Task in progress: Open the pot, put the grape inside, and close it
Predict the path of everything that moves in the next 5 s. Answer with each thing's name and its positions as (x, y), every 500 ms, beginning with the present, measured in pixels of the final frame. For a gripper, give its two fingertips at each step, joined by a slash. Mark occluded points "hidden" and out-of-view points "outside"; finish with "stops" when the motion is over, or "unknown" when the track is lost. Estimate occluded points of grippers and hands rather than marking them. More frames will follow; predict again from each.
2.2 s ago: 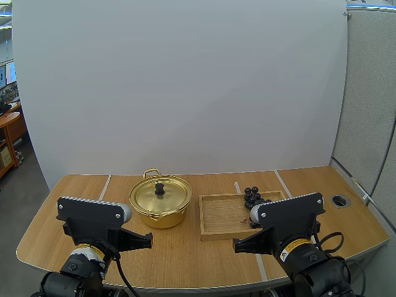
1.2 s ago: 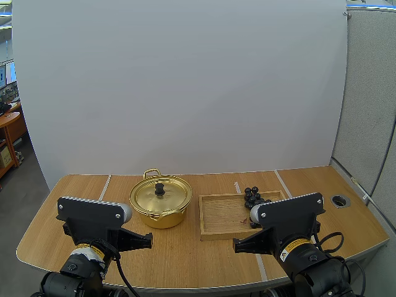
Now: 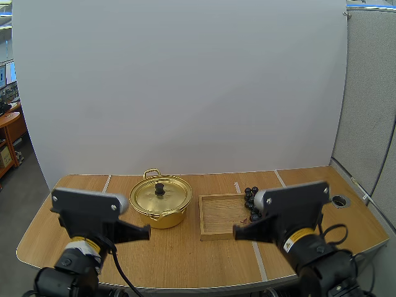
left gripper: (106, 217)/(110, 218) (76, 175)/(81, 175) (57, 139)/(62, 140) (78, 133)/(83, 134) (111, 142)/(115, 143) (110, 159)/(125, 164) (108, 174)/(136, 183) (124, 175)/(148, 187) (145, 170)/(163, 180) (148, 178)/(166, 188) (151, 185)/(168, 195)
right gripper: (269, 216)/(273, 215) (287, 174)/(292, 174) (302, 151)/(307, 151) (296, 162)/(301, 162) (282, 177)/(287, 177) (271, 183)/(291, 181) (262, 185)/(298, 181) (261, 185)/(298, 181) stops

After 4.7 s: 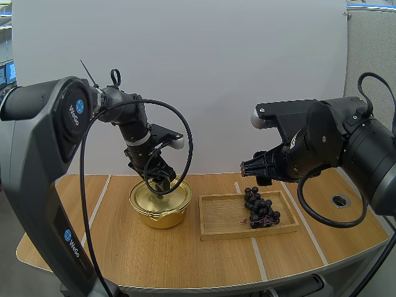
gold pot lid with black knob: (160, 194) (160, 194) (160, 194) (160, 194) (156, 174) (143, 86) (133, 43) (123, 0) stops
left gripper: (150, 183)/(166, 193) (152, 186)/(169, 196) (153, 187)/(167, 195) (157, 189)/(165, 193) (153, 168)/(160, 172) (140, 82)/(148, 87) outside outside outside outside outside
right gripper: (260, 185)/(298, 181) (257, 184)/(294, 182) (256, 184)/(293, 182) (256, 184)/(293, 182) (256, 184)/(293, 182) (256, 184)/(293, 182) (257, 185)/(294, 183) (257, 185)/(294, 184) (246, 193)/(280, 191) (255, 194)/(284, 191) (251, 207)/(279, 204)

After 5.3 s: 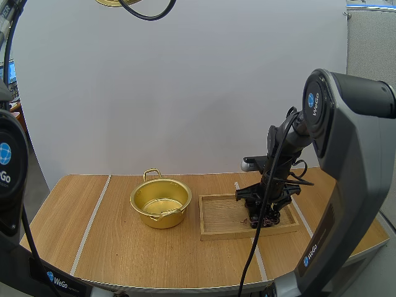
bunch of dark grapes: (260, 209) (260, 209) (260, 208) (260, 205) (264, 184) (244, 176) (193, 162) (167, 167) (167, 191) (166, 197) (166, 199)
right gripper: (249, 214)/(275, 212) (250, 217)/(272, 215) (252, 215)/(269, 213) (254, 212)/(266, 210) (258, 191)/(271, 189) (237, 184)/(251, 181) (187, 169)/(201, 165) (161, 174)/(175, 169) (161, 197)/(174, 193) (160, 203)/(173, 199) (158, 205)/(174, 200)

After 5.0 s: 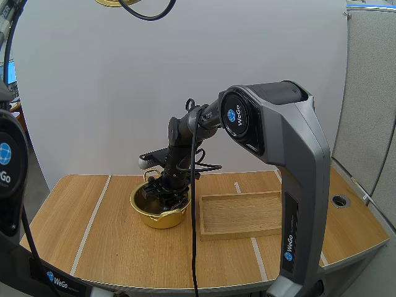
right gripper: (158, 205)/(174, 200) (154, 206)/(178, 199) (153, 195)/(175, 187) (152, 183)/(172, 175) (163, 183)/(173, 179) (173, 188)/(176, 187) (175, 192)/(178, 191) (175, 203)/(178, 202) (171, 168)/(174, 167) (196, 127)/(200, 126) (224, 101)/(230, 101)

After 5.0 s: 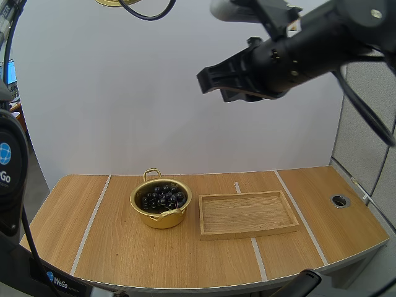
gold pot lid with black knob: (124, 0) (124, 0) (133, 15) (144, 34) (154, 78) (159, 153) (161, 181) (158, 181) (156, 180) (158, 186) (157, 187)
left gripper: outside outside outside outside (149, 74)/(158, 79) (155, 148)/(163, 153) (157, 176)/(164, 180) (154, 177)/(162, 180) (152, 175)/(160, 179) (154, 182)/(161, 186) (151, 181)/(162, 187)
right gripper: (224, 101)/(230, 101) (246, 171)/(252, 169) (249, 196)/(255, 195) (248, 211)/(253, 210) (247, 220)/(252, 218) stops

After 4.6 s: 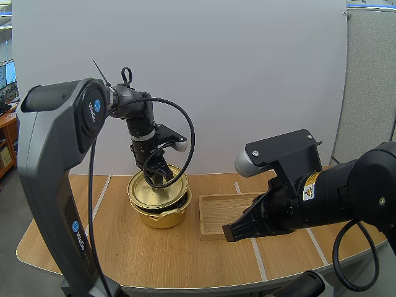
gold pot lid with black knob: (158, 186) (157, 187) (155, 185) (153, 183) (152, 182) (152, 182) (152, 182) (153, 182) (153, 182) (153, 181) (150, 178)
left gripper: (153, 182)/(161, 186) (151, 181)/(163, 187) (144, 165)/(157, 172) (136, 148)/(151, 157) (135, 145)/(151, 154) (143, 161)/(160, 170) (145, 173)/(161, 181) (146, 175)/(159, 183) (148, 176)/(158, 182) (149, 177)/(157, 181) (146, 174)/(153, 178)

